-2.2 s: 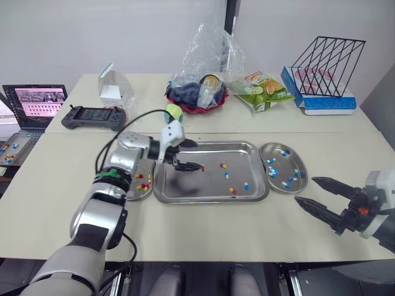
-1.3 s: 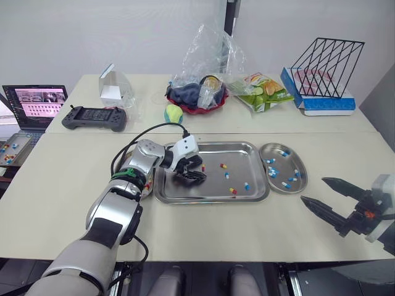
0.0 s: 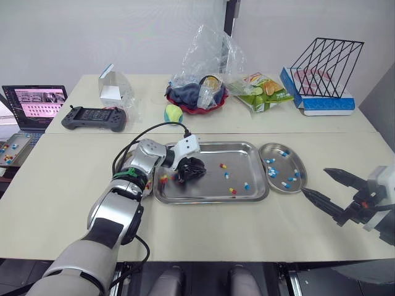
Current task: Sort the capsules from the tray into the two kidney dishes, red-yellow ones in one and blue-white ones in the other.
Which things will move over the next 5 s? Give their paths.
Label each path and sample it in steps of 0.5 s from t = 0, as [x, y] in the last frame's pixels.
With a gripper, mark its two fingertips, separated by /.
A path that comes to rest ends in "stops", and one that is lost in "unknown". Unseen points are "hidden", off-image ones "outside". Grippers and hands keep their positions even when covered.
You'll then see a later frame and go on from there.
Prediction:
red-yellow capsule: [164, 179] [169, 179] [174, 179] [178, 176] [179, 167] [180, 159] [154, 155] [138, 167] [141, 171] [138, 172] [143, 171]
red-yellow capsule: [223, 166] [223, 166] [223, 166] [223, 166] [222, 166] [221, 165] [218, 165] [219, 165] [218, 165] [215, 165] [218, 165]
blue-white capsule: [226, 175] [226, 175] [226, 175] [226, 175] [225, 175] [224, 175] [222, 175] [223, 175] [222, 174] [218, 174] [222, 175]
left gripper: [204, 166]/[206, 170] [196, 165]/[195, 174] [188, 164]/[183, 179] [183, 162]/[177, 178] [182, 158]/[179, 169] [182, 155]/[181, 161] [154, 154]/[154, 158] [134, 160]/[135, 170] [110, 151]/[118, 170] [57, 142]/[77, 158] [25, 166]/[52, 175]
right gripper: [323, 169]/[301, 188] [318, 169]/[297, 188] [313, 170]/[293, 188] [311, 170]/[291, 188] [311, 169]/[291, 187] [312, 168]/[291, 186] [307, 162]/[288, 181] [299, 156]/[282, 177] [308, 155]/[290, 174] [333, 150]/[314, 165] [354, 155]/[330, 164]

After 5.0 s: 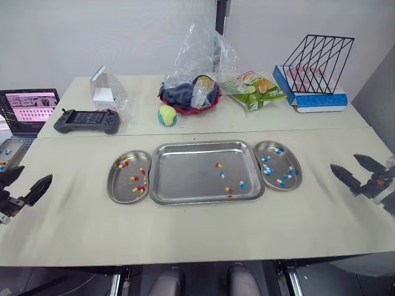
left gripper: [25, 166]/[52, 175] [35, 166]/[60, 175] [56, 158]/[75, 170] [104, 138]/[114, 157] [148, 132]/[152, 155] [176, 137]/[176, 162] [194, 151]/[192, 178] [225, 162]/[222, 189] [238, 172]/[236, 194] [237, 179]/[236, 195] [238, 183]/[236, 195]
right gripper: [354, 155]/[330, 164] [352, 152]/[328, 162] [349, 151]/[326, 161] [338, 153]/[317, 166] [327, 163]/[306, 179] [313, 169]/[294, 188] [301, 172]/[283, 194] [298, 174]/[280, 196] [299, 173]/[279, 195] [303, 175]/[282, 195] [306, 177]/[285, 197]

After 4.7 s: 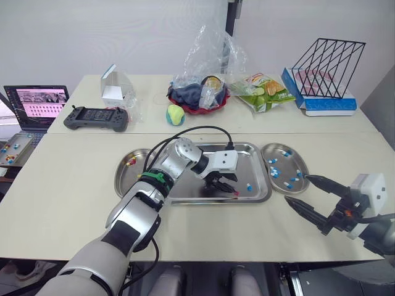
red-yellow capsule: [235, 192] [236, 191] [239, 189] [223, 155] [157, 162] [127, 173] [119, 187] [119, 192] stops
left gripper: [238, 181]/[236, 192] [238, 184]/[236, 196] [239, 187]/[239, 192] [223, 152]/[224, 157] [157, 161]/[158, 165] [118, 165]/[123, 172] [96, 167]/[108, 179] [60, 162]/[82, 174] [60, 162]/[83, 174] [71, 164]/[92, 178] [92, 170]/[109, 187]
right gripper: [304, 176]/[284, 196] [307, 178]/[286, 197] [307, 178]/[286, 197] [300, 171]/[280, 193] [284, 165]/[269, 187] [286, 162]/[272, 182] [298, 159]/[284, 178] [320, 160]/[302, 175] [321, 160]/[302, 175] [311, 157]/[293, 173] [244, 155]/[232, 176]

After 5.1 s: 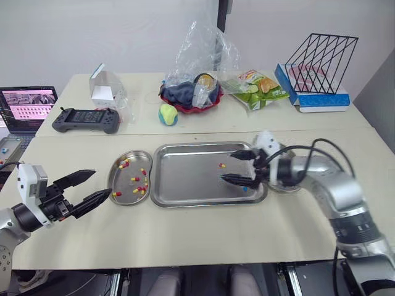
red-yellow capsule: [143, 171] [141, 172] [139, 172] [137, 173] stops
red-yellow capsule: [117, 194] [115, 194] [113, 195] [111, 196] stops
red-yellow capsule: [222, 165] [219, 165] [216, 165] stops
blue-white capsule: [223, 176] [221, 176] [219, 175] [218, 176] [237, 166] [263, 154] [268, 152] [262, 158] stops
left gripper: [96, 171]/[112, 189] [104, 167]/[119, 187] [102, 169]/[118, 188] [100, 169]/[116, 189] [101, 166]/[116, 186] [102, 161]/[117, 182] [103, 159]/[118, 179] [95, 153]/[112, 172] [75, 149]/[95, 165] [51, 155]/[76, 167] [55, 154]/[79, 166]
right gripper: [230, 155]/[220, 177] [216, 165]/[202, 179] [216, 165]/[207, 179] [216, 170]/[209, 178] [237, 162]/[233, 167] [263, 150]/[261, 154] [275, 147]/[270, 152] [293, 139]/[277, 147] [324, 130]/[300, 139] [334, 150]/[311, 158] [331, 151]/[310, 160]

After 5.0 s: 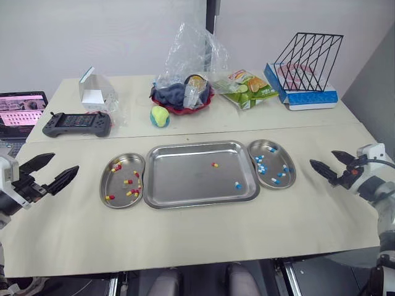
red-yellow capsule: [136, 174] [147, 171] hidden hidden hidden hidden hidden hidden [150, 170] [150, 169] [144, 172]
red-yellow capsule: [110, 197] [120, 192] hidden hidden [124, 191] [124, 191] [123, 191] [122, 191] [123, 191] [123, 190] [118, 194]
red-yellow capsule: [215, 165] [225, 165] [227, 165] [229, 165] [228, 165] [228, 165] hidden hidden [133, 161] [135, 166] [130, 170]
blue-white capsule: [261, 157] [272, 160] [274, 160] [277, 161] [276, 160] [276, 160] [275, 160] [273, 160] [275, 160] [275, 160] [270, 158]
left gripper: [55, 154]/[79, 166] [120, 128]/[135, 150] [170, 138]/[179, 161] [221, 148]/[223, 172] [232, 158]/[237, 176] [229, 162]/[232, 171] [218, 163]/[220, 167] [164, 155]/[163, 158] [131, 157]/[130, 160] [123, 157]/[133, 165] [97, 162]/[113, 175]
right gripper: [331, 151]/[310, 160] [327, 160]/[307, 172] [317, 167]/[296, 182] [307, 174]/[286, 192] [301, 174]/[278, 192] [302, 173]/[278, 192] [299, 172]/[277, 192] [290, 173]/[274, 194] [283, 172]/[271, 195] [280, 171]/[269, 195] [286, 170]/[275, 193]

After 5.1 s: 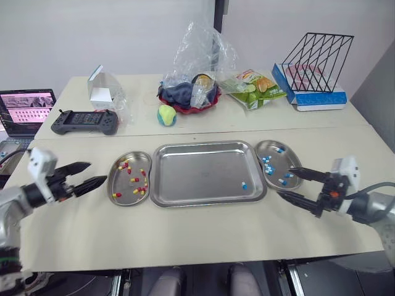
left gripper: [91, 163]/[107, 177] [73, 173]/[90, 184] [80, 178]/[96, 192] [85, 162]/[99, 180] [91, 162]/[105, 180] [97, 161]/[112, 181] [102, 160]/[117, 180] [102, 157]/[118, 176] [102, 154]/[118, 173] [102, 151]/[119, 170] [102, 149]/[119, 168]
right gripper: [288, 170]/[276, 192] [307, 174]/[294, 192] [308, 173]/[294, 191] [307, 166]/[294, 186] [285, 169]/[275, 187] [263, 172]/[255, 188] [245, 174]/[239, 189] [244, 176]/[239, 189] [242, 178]/[239, 190] [241, 181]/[238, 191] [242, 184]/[239, 192]

